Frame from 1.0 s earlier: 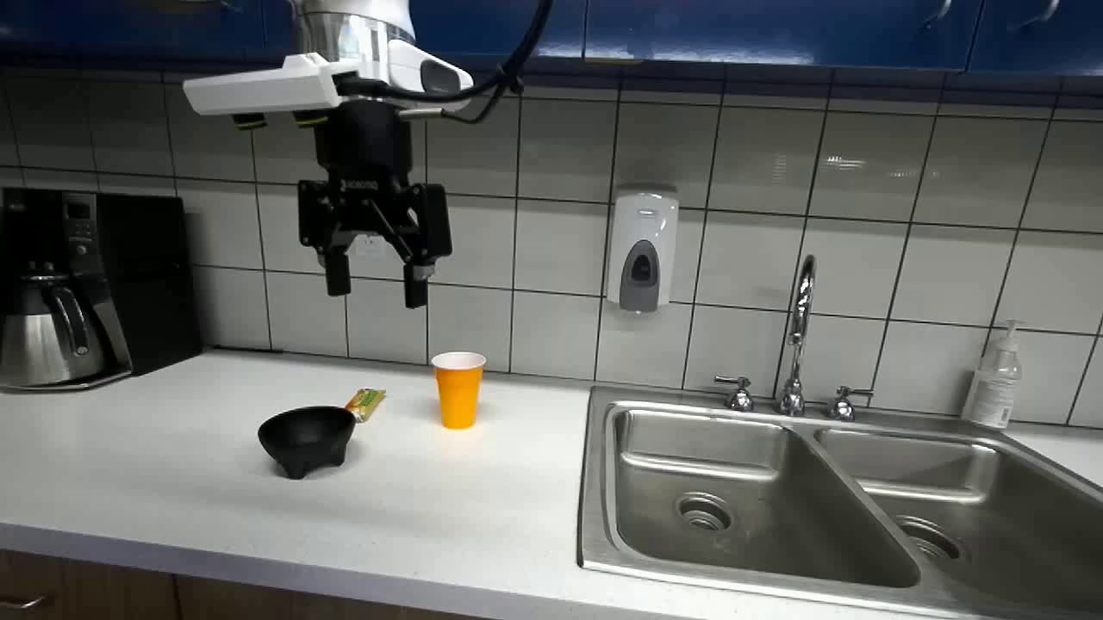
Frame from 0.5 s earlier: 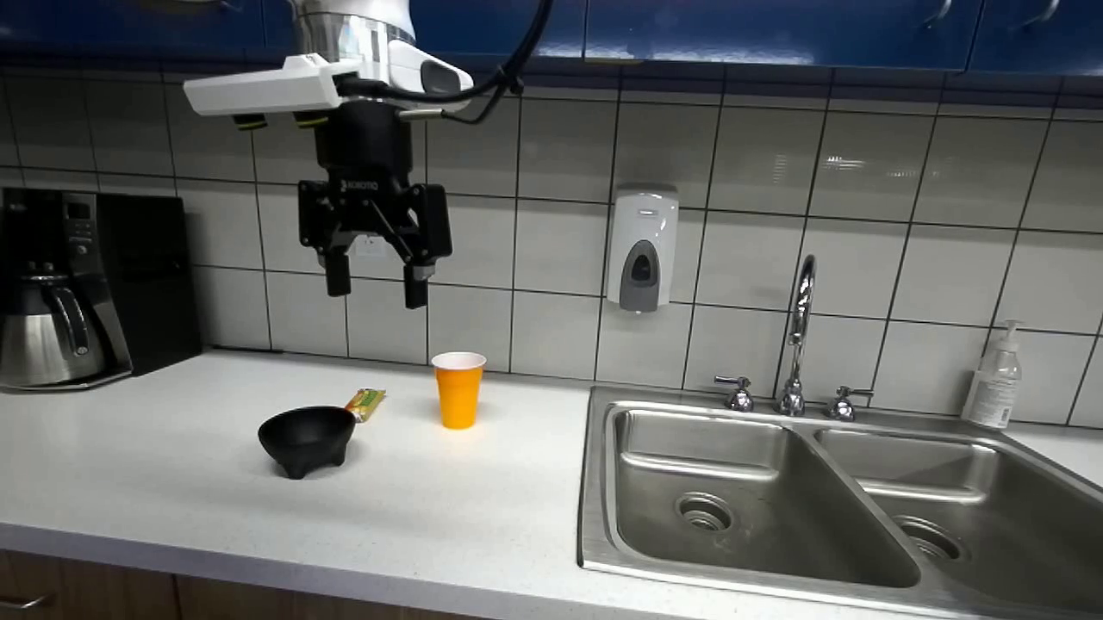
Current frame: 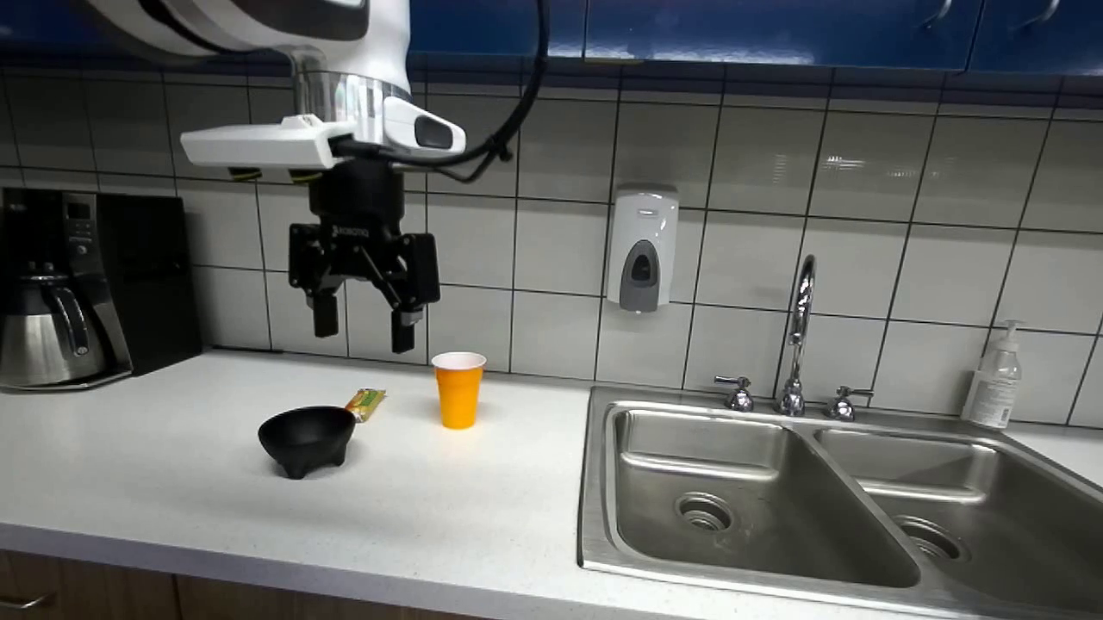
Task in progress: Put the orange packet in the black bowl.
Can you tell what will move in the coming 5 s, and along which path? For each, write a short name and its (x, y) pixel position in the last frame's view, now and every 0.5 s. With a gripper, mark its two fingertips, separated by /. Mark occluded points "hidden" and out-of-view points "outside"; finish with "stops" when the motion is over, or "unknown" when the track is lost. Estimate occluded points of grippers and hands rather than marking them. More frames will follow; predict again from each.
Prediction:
gripper: (403, 347)/(329, 335) (384, 368)/(311, 365) (381, 361)/(313, 364) (383, 347)/(321, 351) (378, 351)/(322, 354) (378, 360)/(325, 364) (379, 374)/(328, 377) (382, 386)/(333, 389) (385, 394)/(337, 396) (383, 400)/(344, 402) (372, 404)/(350, 405)

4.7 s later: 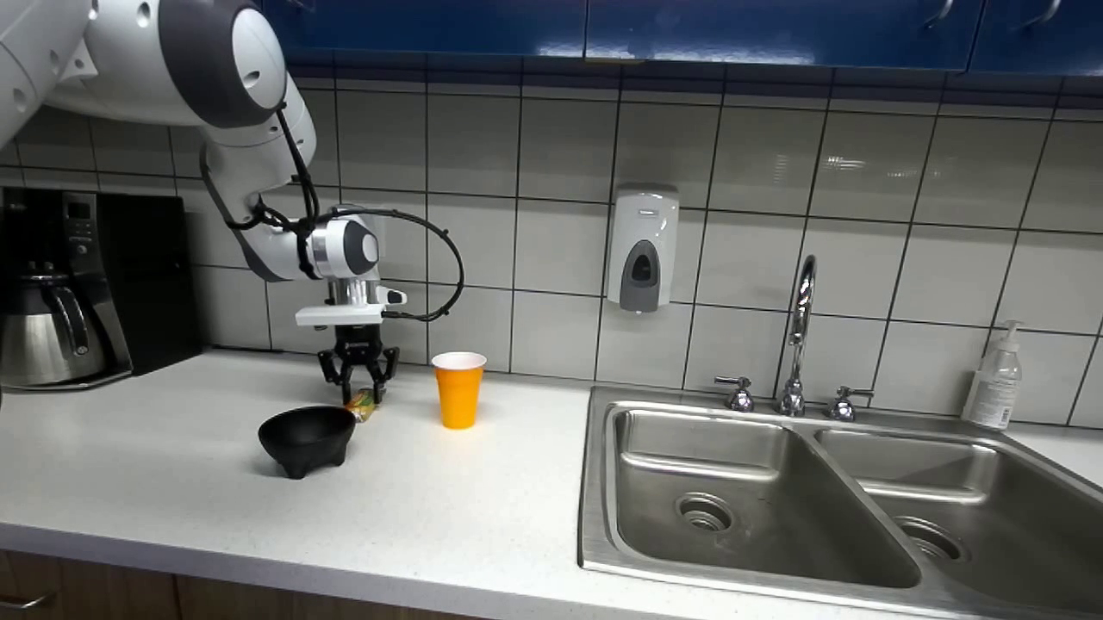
orange snack packet: (362, 405) (359, 401) (354, 388) (348, 369) (338, 370) (327, 383) (315, 394) (307, 404) (305, 417) (309, 431) (309, 431)
gripper: (379, 403)/(348, 405) (372, 404)/(349, 405) (371, 388)/(349, 389) (367, 365)/(344, 366) (358, 367)/(334, 369) (348, 378)/(322, 380) (335, 391)/(308, 394) (327, 401)/(297, 403) (332, 404)/(288, 408) (340, 399)/(275, 405) (330, 395)/(263, 401)

